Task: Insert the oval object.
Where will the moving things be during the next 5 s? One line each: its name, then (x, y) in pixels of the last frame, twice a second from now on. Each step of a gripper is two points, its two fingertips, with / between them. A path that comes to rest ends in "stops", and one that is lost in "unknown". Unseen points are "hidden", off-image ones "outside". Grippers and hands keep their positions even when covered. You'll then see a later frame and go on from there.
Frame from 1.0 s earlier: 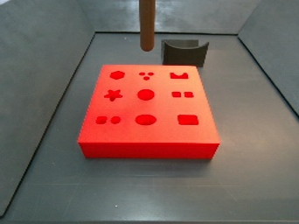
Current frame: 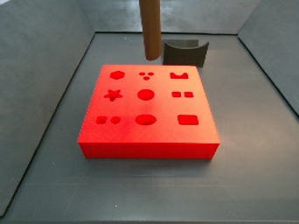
brown oval peg: (150, 10) (155, 16) (159, 22) (118, 41) (116, 45) (114, 48) (117, 52) (134, 52) (153, 57) (148, 70) (153, 74)
gripper: outside outside outside (110, 18)/(108, 8) (107, 25)/(106, 14) (103, 30)/(107, 18) (108, 32)/(112, 21) (126, 33)/(129, 22) (148, 35)/(148, 24) (146, 57)/(147, 44) (149, 60)/(150, 47)

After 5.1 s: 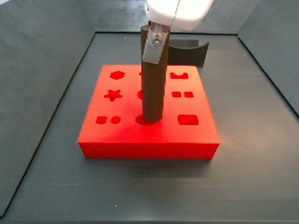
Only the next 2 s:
brown oval peg: (154, 75) (144, 78) (150, 80) (135, 87) (139, 98)
gripper: (150, 61)/(151, 48) (140, 65)/(142, 53) (144, 67)/(145, 54) (125, 76)/(129, 62) (128, 90)/(131, 75)

